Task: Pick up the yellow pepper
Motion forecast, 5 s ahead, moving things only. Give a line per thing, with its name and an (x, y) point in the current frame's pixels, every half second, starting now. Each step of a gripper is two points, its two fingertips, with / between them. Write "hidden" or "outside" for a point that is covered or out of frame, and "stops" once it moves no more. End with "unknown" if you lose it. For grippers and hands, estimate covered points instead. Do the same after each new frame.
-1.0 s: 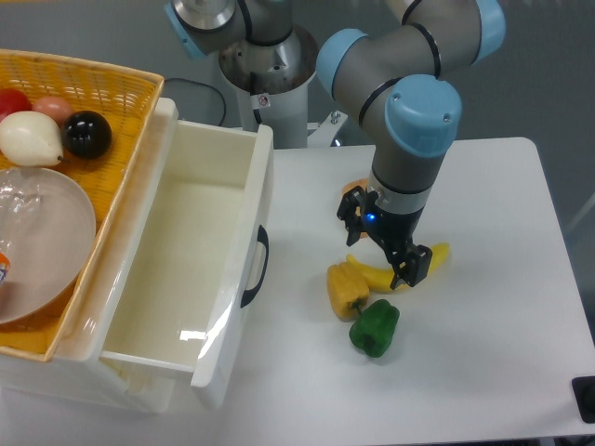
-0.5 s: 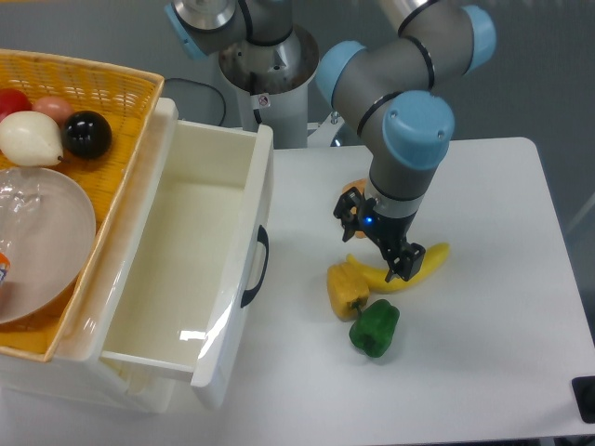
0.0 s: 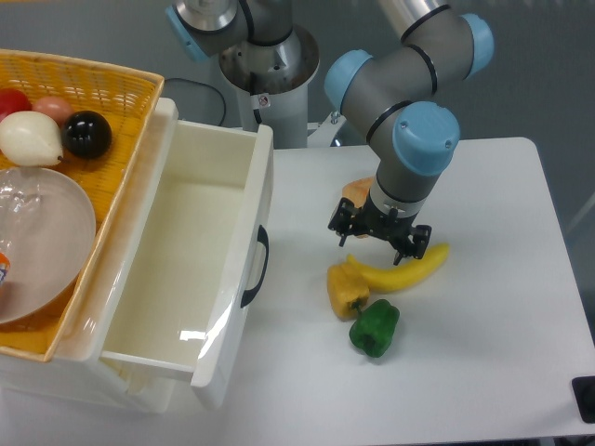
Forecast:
yellow bell pepper: (347, 290) (347, 290) (347, 290) (347, 290) (347, 290) (348, 290) (349, 290) (350, 290) (352, 290) (357, 290) (363, 286)
gripper: (395, 260)/(346, 241) (372, 266)/(322, 261) (376, 272)/(328, 267) (386, 278)/(341, 279) (374, 283)/(327, 286) (371, 283)/(325, 285) (375, 284)/(329, 287) (375, 288)/(330, 291) (363, 292)/(341, 293) (364, 291)/(353, 292) (375, 284)/(363, 280)

